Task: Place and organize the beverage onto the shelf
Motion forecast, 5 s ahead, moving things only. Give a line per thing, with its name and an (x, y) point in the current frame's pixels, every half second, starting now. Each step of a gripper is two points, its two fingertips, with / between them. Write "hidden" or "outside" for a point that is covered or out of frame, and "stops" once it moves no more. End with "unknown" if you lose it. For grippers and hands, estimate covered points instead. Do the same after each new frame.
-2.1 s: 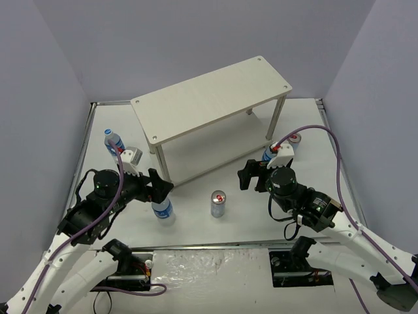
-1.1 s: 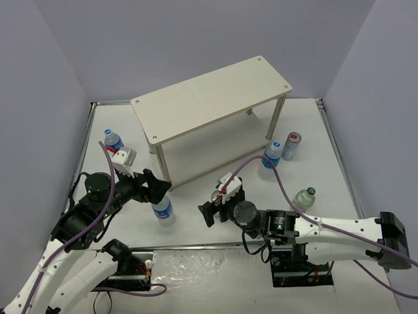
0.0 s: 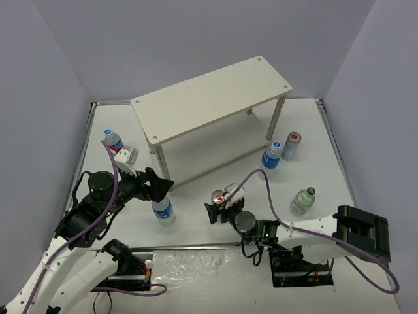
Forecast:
silver and blue drink can: (218, 203) (219, 203) (217, 192) (214, 176) hidden (190, 158) (190, 158) (190, 158) (190, 158) (182, 154) (177, 152)
robot's left gripper: (155, 174)/(174, 181) (156, 174)/(174, 181) (156, 175)/(175, 181) (149, 173)/(168, 181) (139, 177)/(159, 186) (136, 180)/(156, 189) stops
robot's right gripper: (206, 204)/(221, 194) (208, 200)/(218, 195) (209, 196)/(220, 190) (195, 169)/(206, 164) (182, 161)/(192, 156) (179, 158)/(189, 153) (176, 157)/(192, 149) (180, 163)/(195, 154) (187, 169)/(195, 164) (180, 164)/(186, 160) (176, 162)/(182, 159)

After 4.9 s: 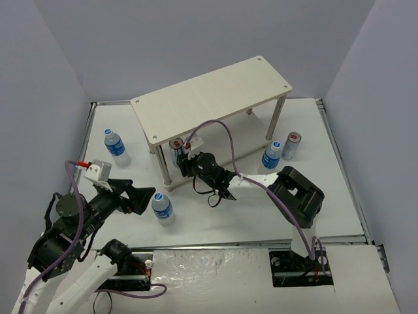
plastic bottle with blue label: (270, 160) (270, 160) hidden (270, 160) (270, 160) (270, 159) (268, 154) (244, 108) (210, 95) (205, 86) (212, 80)
robot's left gripper: (136, 180)/(156, 188) (135, 177)/(157, 183) (135, 177)/(157, 180) (137, 178)/(159, 181) (141, 177)/(162, 181) (143, 177)/(163, 181) (142, 177)/(162, 183) (141, 153)/(162, 164) (139, 152)/(160, 164) (137, 156)/(158, 168) (139, 158)/(160, 170)
robot's right gripper: (176, 162)/(182, 159) (187, 171)/(199, 163) (235, 154)/(258, 152) (261, 151)/(285, 155) (263, 153)/(283, 156) (264, 151)/(276, 152) (261, 151)/(274, 150) (233, 102)/(247, 95) (187, 89)/(201, 80) (190, 81)/(204, 73) (200, 73)/(215, 67)

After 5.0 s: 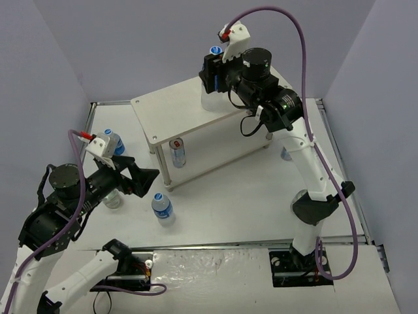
plastic bottle with blue label: (213, 79) (213, 77) (213, 76) (219, 72) (234, 65) stops
robot's left gripper: (139, 158)/(160, 170) (141, 159)/(162, 170) (140, 159)/(161, 171) (141, 162)/(162, 173) (142, 161)/(163, 172) (143, 161)/(164, 172) (143, 162)/(164, 172) (137, 167)/(158, 176) (129, 174)/(151, 183) (126, 176)/(148, 185) (119, 177)/(142, 186)
robot's right gripper: (200, 73)/(215, 66) (200, 70)/(218, 63) (197, 81)/(217, 72) (211, 90)/(224, 84) (223, 83)/(236, 78) (217, 84)/(240, 76) (233, 99)/(258, 88) (190, 199)/(204, 177) (156, 216)/(169, 194) (151, 215)/(162, 199) (155, 211)/(163, 200)

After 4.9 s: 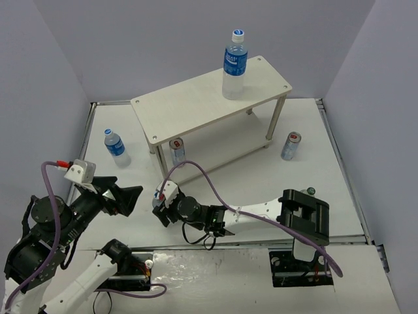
plastic bottle with blue label: (163, 208) (159, 167) (172, 102) (176, 93) (184, 89) (183, 87) (182, 86) (194, 83) (208, 75) stops
robot's left gripper: (121, 177)/(143, 186) (115, 178)/(138, 187) (117, 180)/(140, 189) (115, 181)/(138, 191) (117, 182)/(139, 191) (117, 182)/(139, 191) (118, 182)/(141, 191) (120, 182)/(142, 191) (121, 181)/(144, 190) (124, 180)/(146, 189) (127, 173)/(150, 180)
robot's right gripper: (153, 211)/(162, 199) (145, 173)/(156, 158) (156, 96)/(174, 85) (161, 94)/(177, 85) (169, 86)/(188, 78) (170, 79)/(191, 71) (171, 99)/(190, 91) (183, 106)/(199, 99) (198, 94)/(213, 90) (196, 94)/(214, 89) (205, 104)/(226, 98)

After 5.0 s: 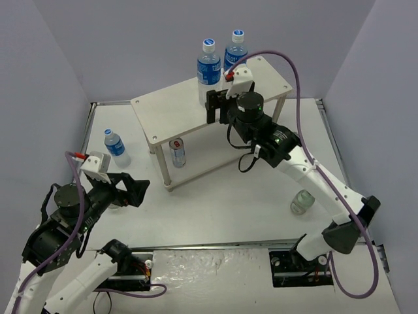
glass bottle with green cap: (110, 196) (110, 196) hidden hidden hidden hidden hidden (138, 198) hidden hidden (216, 196)
robot's left gripper: (127, 173)/(150, 180) (111, 168)/(137, 163) (95, 188)/(116, 171) (91, 196)/(107, 176) (100, 196)/(114, 178) (106, 190)/(117, 178) (125, 193)/(138, 184) (146, 200)/(161, 196) (175, 211)/(190, 214) (208, 199)/(222, 205) (222, 188)/(236, 193)
robot's right gripper: (205, 104)/(226, 98) (208, 182)/(223, 170) (216, 191)/(231, 179) (225, 191)/(239, 178) (225, 191)/(239, 179) (227, 191)/(241, 179) (222, 191)/(237, 180) (226, 188)/(241, 176) (232, 187)/(247, 176) (240, 187)/(256, 177) (243, 189)/(259, 180)

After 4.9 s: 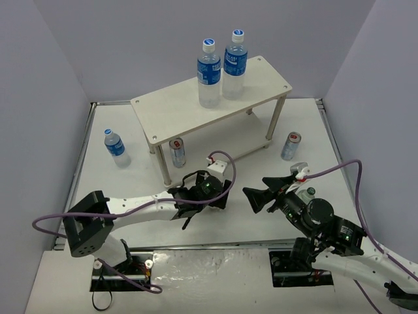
glass bottle with green cap: (213, 197) (223, 194) (223, 194) (223, 194) (224, 192) (236, 177) (241, 147) (244, 135) (244, 132) stops
robot's left gripper: (217, 189)/(231, 195) (224, 184)/(242, 191) (220, 168)/(242, 176) (162, 159)/(186, 164) (146, 173)/(170, 177) (141, 178)/(164, 182) (140, 179)/(162, 183) (139, 180)/(161, 185) stops
robot's right gripper: (243, 189)/(258, 180) (244, 189)/(260, 180) (239, 191)/(256, 182) (218, 195)/(234, 187) (214, 193)/(228, 187) (225, 180)/(238, 177) (229, 145)/(243, 144) (233, 135)/(247, 135) (236, 128)/(249, 129) stops

